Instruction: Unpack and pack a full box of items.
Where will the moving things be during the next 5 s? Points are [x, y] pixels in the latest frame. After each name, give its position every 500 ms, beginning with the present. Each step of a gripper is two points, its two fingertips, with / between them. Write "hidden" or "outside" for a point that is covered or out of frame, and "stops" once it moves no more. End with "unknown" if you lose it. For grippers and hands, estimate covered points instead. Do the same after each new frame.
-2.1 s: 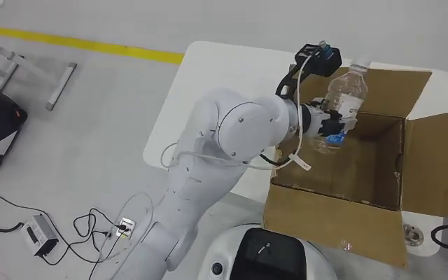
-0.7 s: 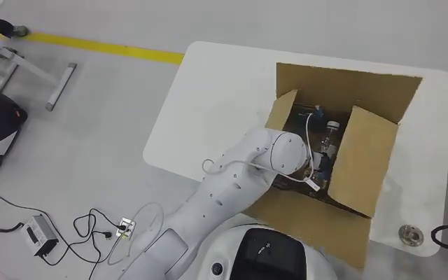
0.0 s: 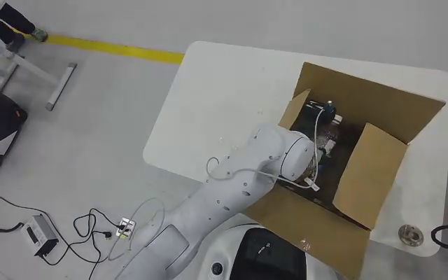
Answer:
clear plastic water bottle: [323, 148] [315, 155] hidden hidden hidden hidden hidden hidden hidden [336, 158] hidden
cardboard box: [336, 161] [334, 162] [336, 163] [337, 164] [337, 164] [337, 164] [337, 164] [337, 164] [342, 157] [344, 147] [341, 143]
robot's left gripper: [307, 149]/[329, 160] [293, 153]/[317, 168] [289, 145]/[333, 174] [320, 159]/[368, 199] [352, 178]/[405, 233] [379, 186]/[439, 247] [377, 194]/[443, 248] [382, 194]/[425, 225] [408, 186]/[409, 187] [396, 140]/[397, 140] [401, 142]/outside
robot's right gripper: outside outside outside outside [423, 173]/[423, 173] [408, 160]/[408, 160] [433, 165]/outside outside outside outside outside

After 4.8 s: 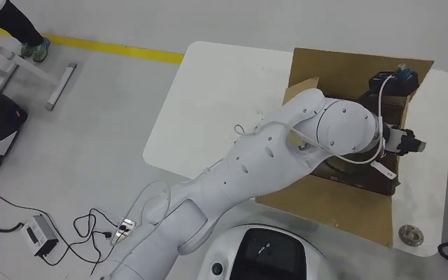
cardboard box: [341, 143] [341, 143] [341, 143] [341, 143] [341, 143] [341, 143] [339, 140] [334, 134] [333, 132] stops
robot's left gripper: [396, 140]/[432, 150] [398, 132]/outside [335, 114]/[401, 155] [292, 113]/[341, 149] [279, 118]/[325, 151] [274, 117]/[319, 149] [270, 113]/[315, 143] [272, 115]/[306, 138] [277, 117]/[280, 118] [243, 102]/[288, 122] [225, 98]/[271, 115]
robot's right gripper: outside outside outside [395, 178]/outside [368, 206]/[424, 160] [348, 196]/[400, 157] [350, 183]/[402, 148] [379, 163]/[386, 159] [406, 161]/[407, 161] [402, 164]/[413, 168] [411, 161]/[413, 167]

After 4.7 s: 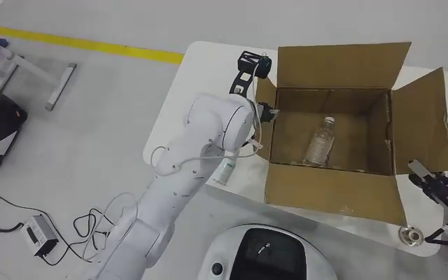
robot's left gripper: [234, 97]/[281, 116] [222, 99]/[268, 114] [213, 99]/[259, 112] [216, 91]/[265, 103] [220, 82]/[275, 95] [222, 82]/[278, 96] [198, 84]/[247, 95] [193, 107]/[237, 120] [193, 107]/[237, 120] [198, 124]/[239, 142] [204, 166]/[238, 188]
robot's right gripper: [408, 161]/[416, 168] [415, 163]/[415, 163] [407, 168]/[407, 168] [435, 151]/[439, 167] outside outside stops

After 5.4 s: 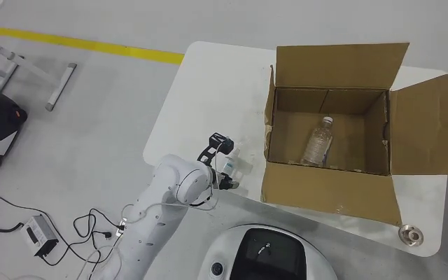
small white spray bottle: [229, 165] [229, 165] [229, 165] [229, 165] [226, 159] [221, 127] [241, 96] [250, 91] [309, 93] [343, 108] [350, 118]
robot's left gripper: [205, 165]/[239, 187] [205, 164]/[239, 183] [208, 167]/[238, 184] [213, 169]/[233, 180] [217, 170]/[228, 176] [206, 133]/[219, 137] [234, 111]/[249, 117] [237, 106]/[251, 113] [303, 96]/[320, 106] [331, 129]/[350, 137] [337, 134]/[357, 141]

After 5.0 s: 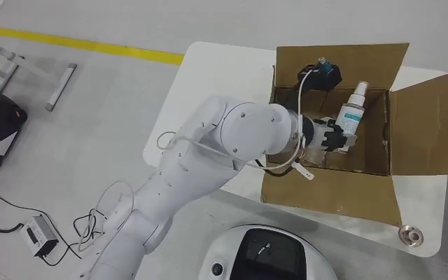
small white spray bottle: [350, 118] [340, 113] [330, 118] hidden hidden hidden hidden hidden hidden hidden hidden
robot's left gripper: [337, 134]/[357, 141] [330, 127]/[348, 130] [322, 132]/[339, 134] [311, 142]/[327, 144] [298, 133]/[354, 140] [311, 111]/[377, 126] [321, 99]/[391, 120] [320, 87]/[387, 112] [293, 75]/[350, 110] stops
robot's right gripper: outside outside outside outside outside outside outside outside [436, 241]/[436, 240] [428, 243]/[428, 243] [409, 245]/[425, 235]

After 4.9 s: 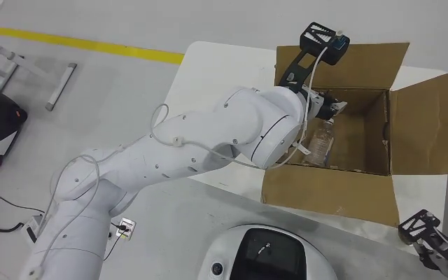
round metal flange: [411, 235] [411, 235] [411, 235] [411, 235] [411, 235] [411, 235] [409, 235] [408, 236] [407, 236] [414, 230] [432, 223]
robot's right gripper: [410, 245]/[424, 235] [405, 243]/[424, 230] [405, 246]/[426, 232] [403, 246]/[423, 233] [404, 245]/[424, 231] [401, 244]/[420, 231] [403, 242]/[417, 232] [403, 242]/[418, 232] [402, 242]/[414, 233] [409, 232]/[417, 226] [430, 228]/[439, 220]

